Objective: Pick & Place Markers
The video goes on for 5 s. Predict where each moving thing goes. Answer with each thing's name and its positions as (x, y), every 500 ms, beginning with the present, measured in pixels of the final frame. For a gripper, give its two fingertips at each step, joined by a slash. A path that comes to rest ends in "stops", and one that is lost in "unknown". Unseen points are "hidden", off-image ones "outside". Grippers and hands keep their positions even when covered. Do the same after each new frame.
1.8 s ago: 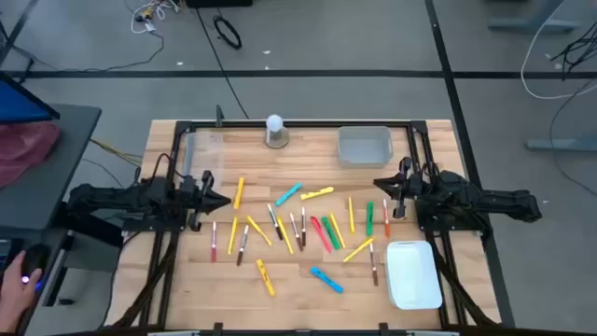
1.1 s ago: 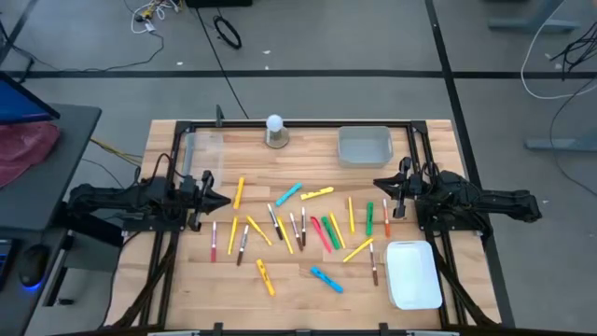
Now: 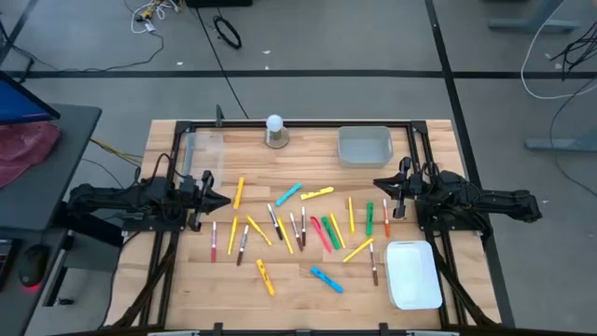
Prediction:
yellow marker: (239, 192) (239, 192) (239, 192) (239, 192) (239, 192) (239, 192) (241, 192) (242, 193) (242, 175) hidden hidden
robot's left gripper: (231, 201)/(230, 202) (230, 199)/(230, 200) (229, 191)/(229, 192) (244, 190)/(244, 191) (251, 201)/(252, 201) (233, 195)/(243, 199) (234, 191)/(244, 194) (239, 192)/(243, 193) (247, 174)/(250, 176) (207, 152)/(212, 153) (205, 158)/(209, 158)

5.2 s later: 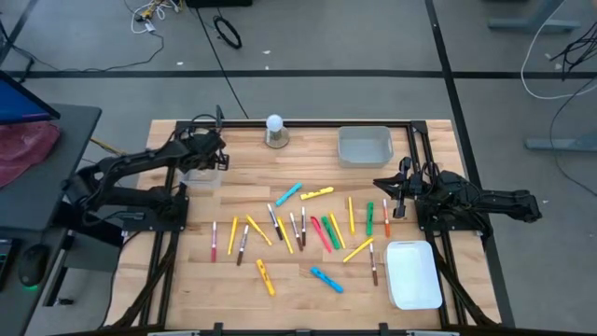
robot's left gripper: (205, 159)/(209, 160) (205, 163)/(209, 164) (200, 159)/(210, 161) (219, 147)/(228, 152) (262, 184)/(265, 194) (273, 195)/(275, 205) (275, 190)/(278, 201) (275, 182)/(278, 192) stops
robot's right gripper: (373, 183)/(373, 181) (373, 183)/(373, 181) (373, 183)/(373, 181) (373, 183)/(373, 181) (373, 183)/(373, 181) (376, 179)/(376, 177) (378, 179)/(378, 178) (350, 197)/(350, 196) (348, 221)/(352, 214) (350, 225)/(357, 219) (353, 217)/(354, 216)

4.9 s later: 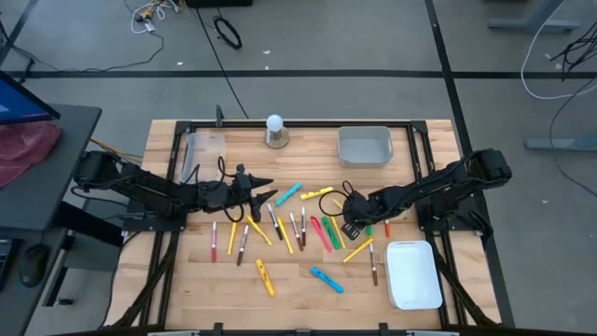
yellow marker: (346, 212) (347, 193) hidden hidden hidden hidden (358, 145) stops
robot's right gripper: (353, 218)/(354, 216) (355, 200)/(356, 199) (377, 156)/(378, 154) (370, 150)/(370, 148) (369, 148)/(369, 144) (367, 145)/(368, 141) (344, 194)/(344, 192) (353, 221)/(355, 217) (383, 217)/(392, 211) (386, 221)/(391, 218) (389, 216)/(390, 216)

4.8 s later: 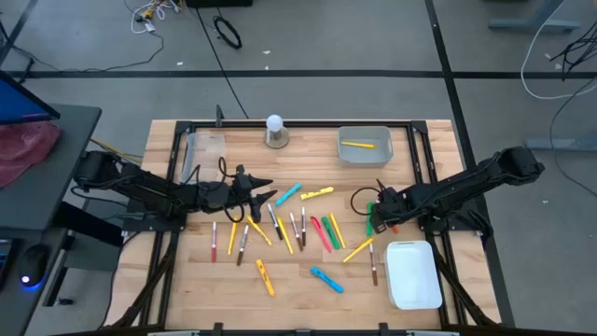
orange marker: (387, 217) (389, 225) (391, 234) (413, 275) (411, 281) (409, 277) (406, 273) (407, 272) (412, 273) stops
white plastic container: (413, 274) (413, 274) (413, 274) (413, 274) (413, 274) (410, 271) (405, 266) stops
robot's left gripper: (273, 181)/(277, 191) (273, 182)/(277, 191) (273, 182)/(277, 191) (272, 174)/(276, 183) (270, 167)/(275, 176) (270, 167)/(275, 176) (270, 167)/(275, 176) (271, 168)/(276, 176) (277, 184)/(279, 194) (276, 194)/(278, 205) (274, 196)/(277, 206)
robot's right gripper: (388, 218)/(389, 217) (390, 206)/(391, 205) (390, 229)/(391, 229) (417, 282)/(418, 282) (411, 281)/(412, 281) (405, 279)/(409, 279) (401, 272)/(409, 270) (386, 267)/(394, 262) (364, 247)/(367, 237) (339, 226)/(340, 213) (331, 224)/(333, 212)

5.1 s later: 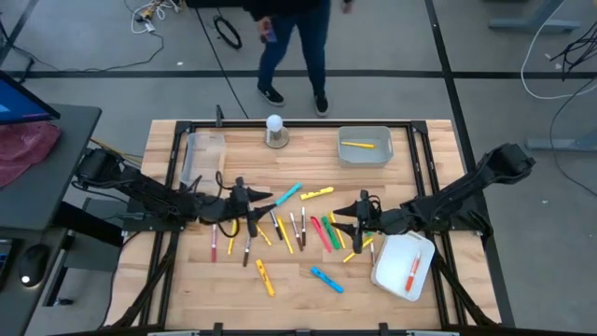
thick yellow-orange highlighter: (265, 277) (265, 277) (265, 277) (265, 277) (265, 277) (265, 277) (265, 277) (266, 277) (275, 274) (265, 230) (243, 173)
robot's left gripper: (273, 195)/(276, 205) (268, 200)/(273, 209) (254, 214)/(258, 224) (226, 228)/(233, 236) (212, 232)/(224, 242) (225, 233)/(236, 243) (266, 252)/(262, 270) (270, 265)/(263, 280) (271, 272)/(269, 276) (278, 236)/(279, 240) (226, 163)/(230, 165)
robot's right gripper: (331, 223)/(333, 212) (329, 220)/(332, 210) (329, 218)/(332, 207) (329, 218)/(332, 207) (330, 218)/(332, 207) (329, 218)/(332, 207) (329, 214)/(332, 203) stops

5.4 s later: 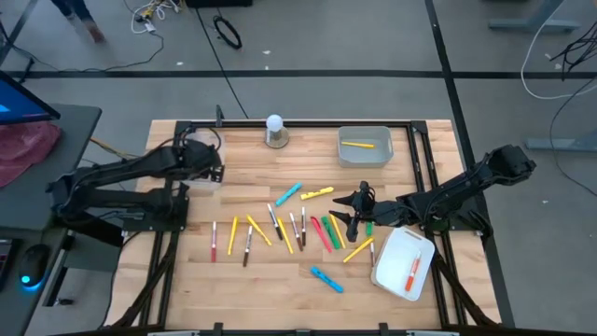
robot's left gripper: (201, 165)/(205, 166) (203, 165)/(207, 166) (205, 161)/(214, 164) (222, 159)/(231, 164) (264, 192)/(269, 203) (281, 200)/(286, 210) (283, 196)/(288, 205) stops
robot's right gripper: (329, 211)/(333, 201) (330, 212)/(333, 201) (330, 212)/(333, 201) (330, 212)/(333, 201) (330, 213)/(334, 202) (348, 224)/(350, 213) (369, 221)/(379, 210) (368, 223)/(378, 215) (364, 222)/(373, 214) (358, 252)/(353, 240) (356, 252)/(352, 244)

